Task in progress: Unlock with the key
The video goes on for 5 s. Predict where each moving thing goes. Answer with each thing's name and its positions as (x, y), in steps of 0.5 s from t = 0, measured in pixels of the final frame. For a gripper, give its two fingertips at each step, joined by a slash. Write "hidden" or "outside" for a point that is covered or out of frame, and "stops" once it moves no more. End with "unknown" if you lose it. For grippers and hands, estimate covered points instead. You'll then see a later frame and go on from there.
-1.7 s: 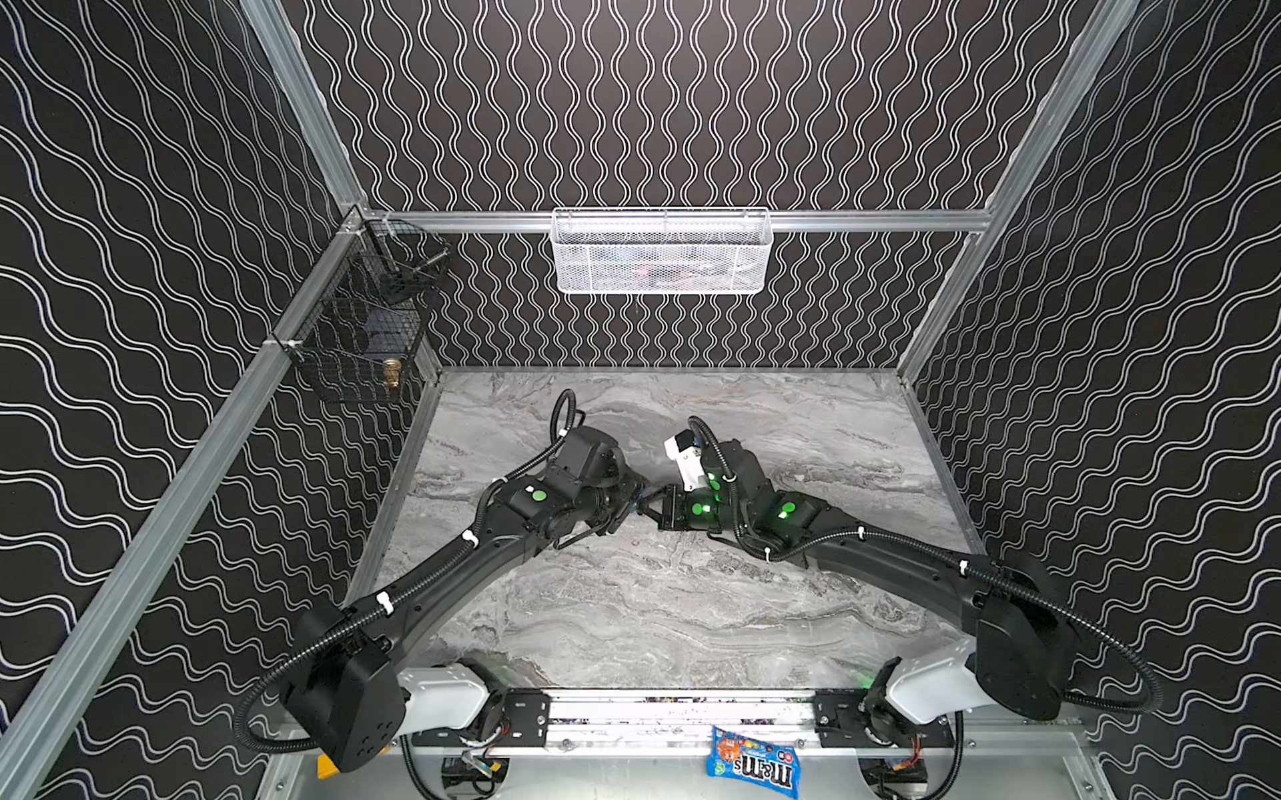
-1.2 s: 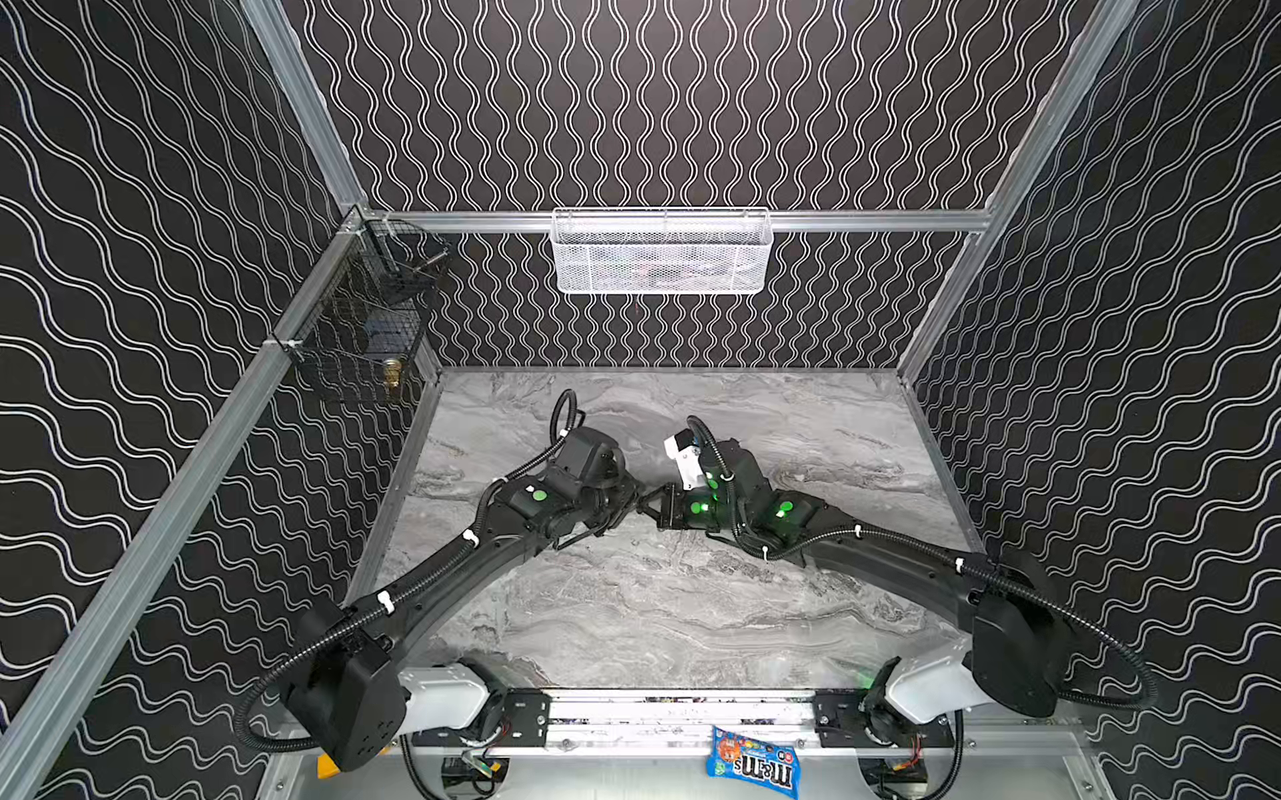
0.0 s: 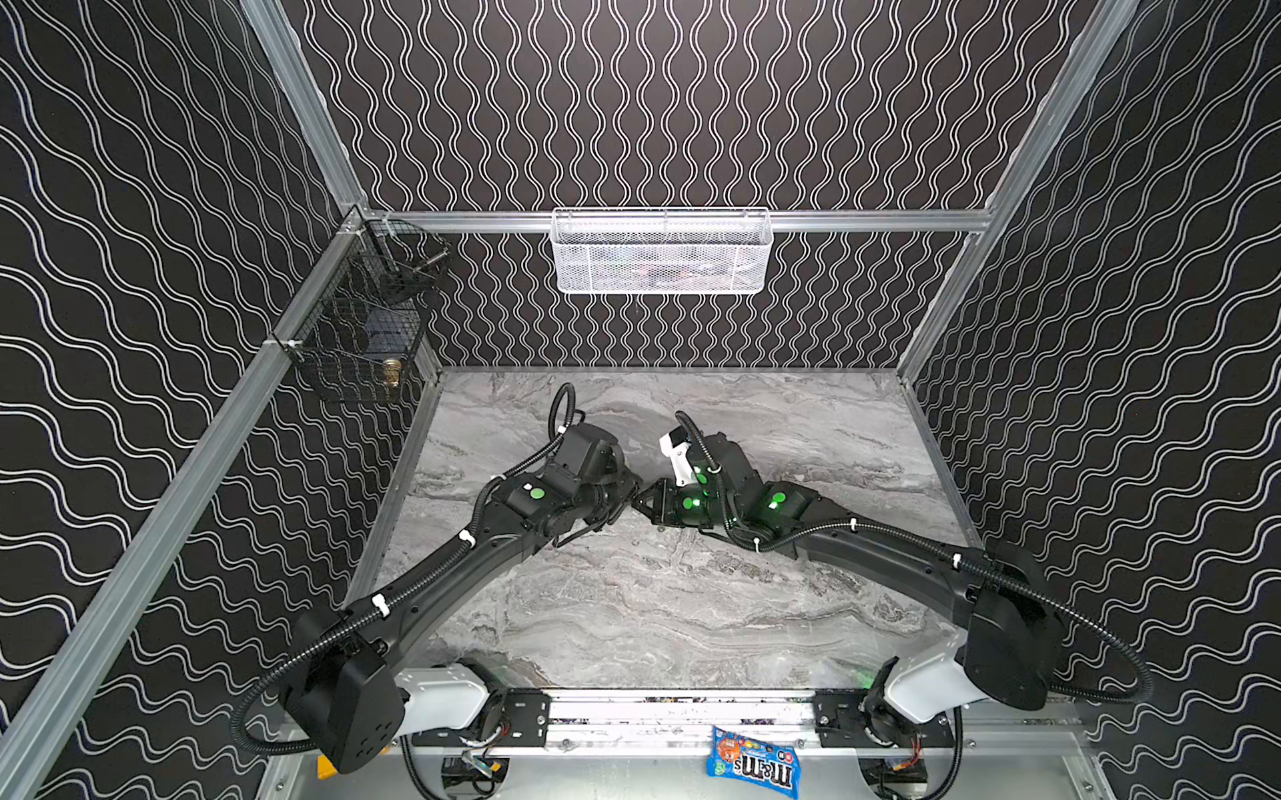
robot's right gripper: (634, 501)/(638, 501) (631, 500)/(631, 500) (636, 499)/(636, 499) (635, 497)/(636, 497) (637, 495)/(637, 495) (640, 491)/(640, 491) (642, 491)/(642, 491) (644, 491)/(645, 491) (643, 493)/(643, 493) (646, 492)/(651, 495) (663, 463)/(683, 467)

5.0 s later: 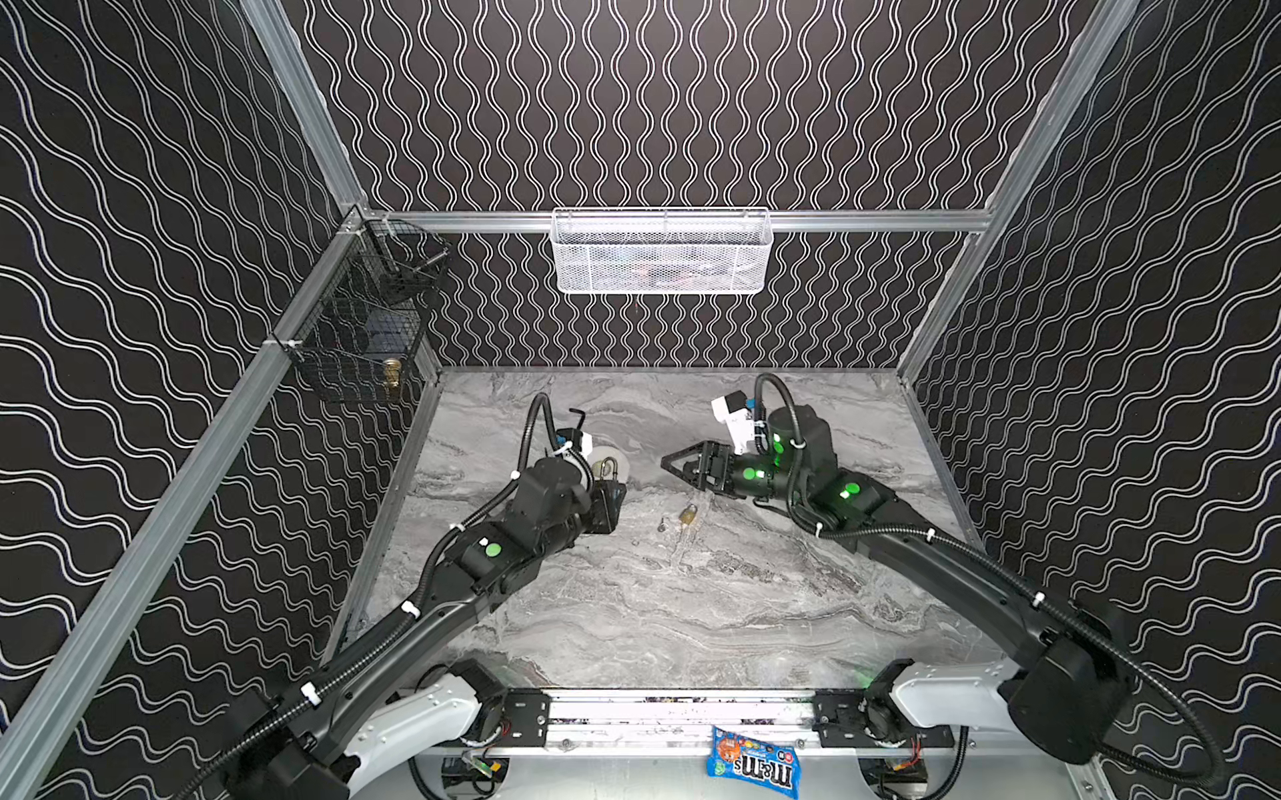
blue padlock: (608, 476) (618, 482) (622, 486) (623, 488) (626, 490) (625, 490) hidden hidden hidden hidden (608, 562)
robot's left gripper: (604, 488)/(623, 487) (618, 486)/(635, 493) (618, 489)/(635, 497) (617, 490)/(634, 498) (617, 497)/(634, 506) (617, 492)/(634, 501) (604, 526)/(622, 532) (598, 563)/(615, 568) (597, 563)/(615, 568) (598, 561)/(622, 568) (598, 538)/(633, 545)
robot's right gripper: (663, 463)/(683, 467) (637, 457)/(664, 455) (624, 463)/(656, 456) (627, 462)/(663, 451) (639, 475)/(674, 461) (654, 485)/(686, 474) (686, 501)/(721, 499) (692, 522)/(725, 523) stops

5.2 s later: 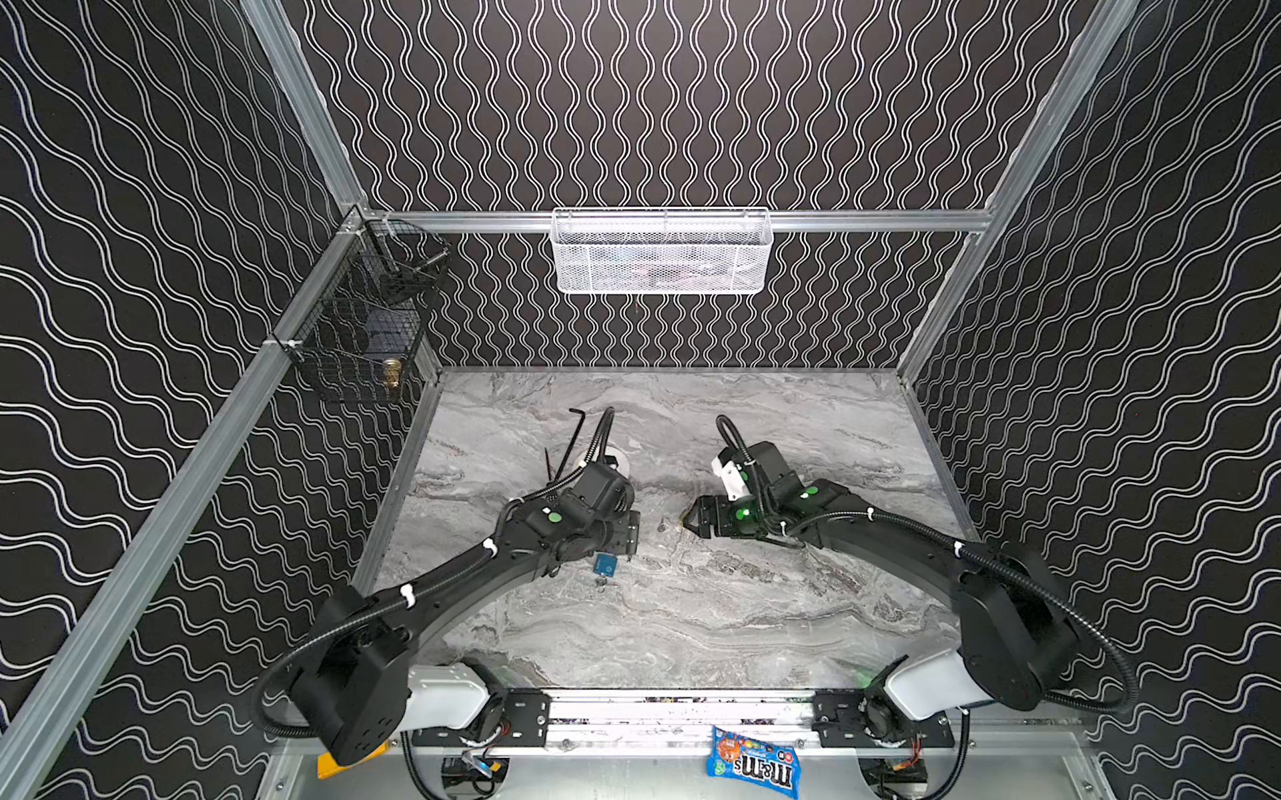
robot's left gripper: (596, 524)/(635, 528) (574, 513)/(624, 506) (558, 521)/(606, 506) (550, 525)/(596, 506) (548, 528)/(593, 508) (550, 526)/(593, 503) (550, 517)/(588, 489) (601, 497)/(628, 474) (649, 497)/(669, 482) (662, 488)/(671, 481) (665, 486)/(667, 485)
robot's right gripper: (684, 524)/(719, 522) (663, 528)/(694, 518) (660, 528)/(679, 520) (661, 527)/(672, 521) (661, 527)/(665, 525) (661, 524)/(661, 524) (670, 509)/(671, 508) (665, 523)/(665, 523) (664, 516)/(664, 516) stops

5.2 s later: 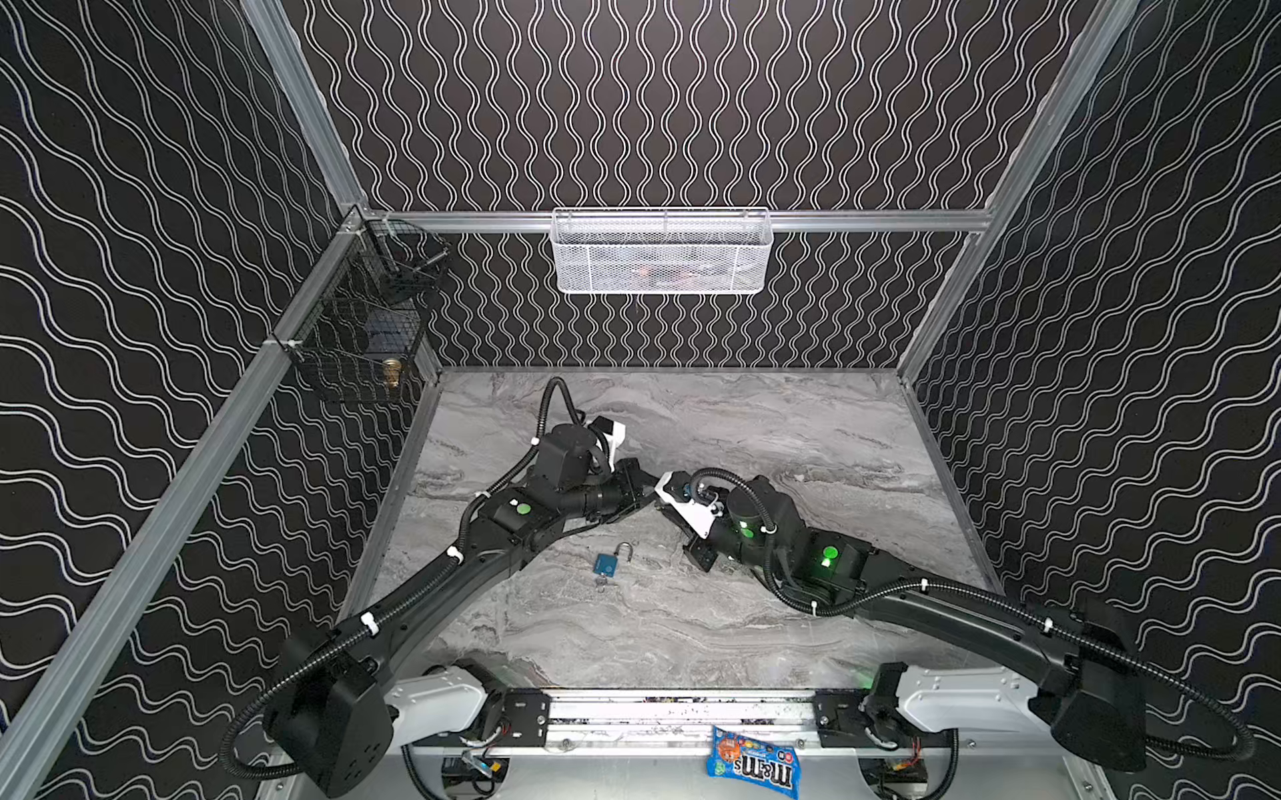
small silver key: hidden (660, 462) (676, 447) (697, 428) (699, 426) (701, 424) (701, 424) (709, 432) (725, 462) (736, 507) (743, 534)
robot's left gripper: (666, 486)/(667, 485) (663, 468)/(663, 468) (677, 423)/(677, 423) (699, 414)/(699, 414) (702, 410)/(702, 410) (703, 408)/(703, 408) (704, 407)/(704, 407) (692, 398)/(712, 408) (668, 431)/(699, 432) (683, 493)/(714, 502) (678, 506)/(705, 515)
robot's right gripper: (663, 510)/(663, 509) (663, 517)/(682, 491) (700, 470)/(714, 459) (702, 448)/(705, 445) (696, 440)/(696, 437) (694, 438)/(694, 437) (693, 437)/(693, 437) (704, 435)/(704, 435) (730, 482)/(730, 482) (741, 536)/(741, 536) (745, 538)/(745, 538)

